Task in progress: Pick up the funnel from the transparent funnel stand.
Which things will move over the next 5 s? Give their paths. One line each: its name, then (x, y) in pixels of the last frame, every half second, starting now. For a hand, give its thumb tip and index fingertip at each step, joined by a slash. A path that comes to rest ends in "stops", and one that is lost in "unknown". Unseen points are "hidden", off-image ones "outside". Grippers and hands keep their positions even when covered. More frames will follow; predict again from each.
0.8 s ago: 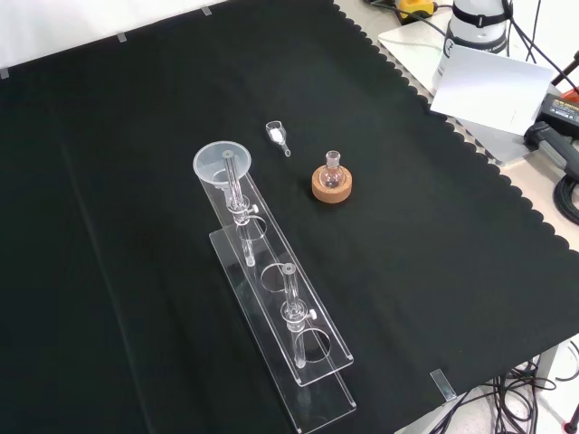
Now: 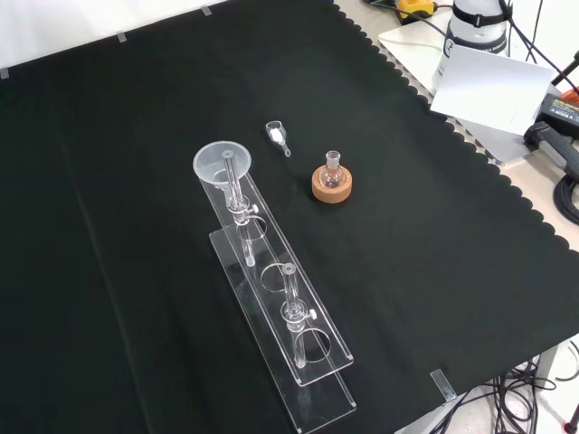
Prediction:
white five-fingered robot hand: outside outside outside outside outside (324, 86)/(224, 95) (310, 108)/(212, 123) (294, 126)/(195, 144) (275, 136)/(177, 156) (265, 144)/(170, 168) (266, 150)/(173, 178)

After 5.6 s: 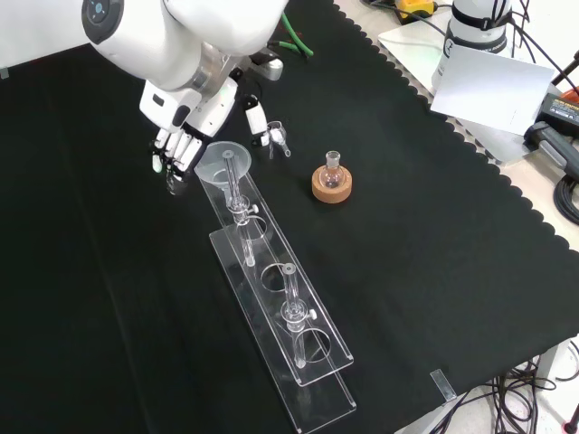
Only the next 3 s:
translucent plastic funnel: (223, 167) (223, 167) (223, 165) (229, 155) (234, 143) (237, 122) (239, 109)
white five-fingered robot hand: (266, 156)/(176, 190) (263, 163)/(185, 194) (262, 163)/(191, 186) (268, 157)/(198, 175) (273, 149)/(203, 162) (279, 131)/(203, 139) (282, 120)/(203, 125)

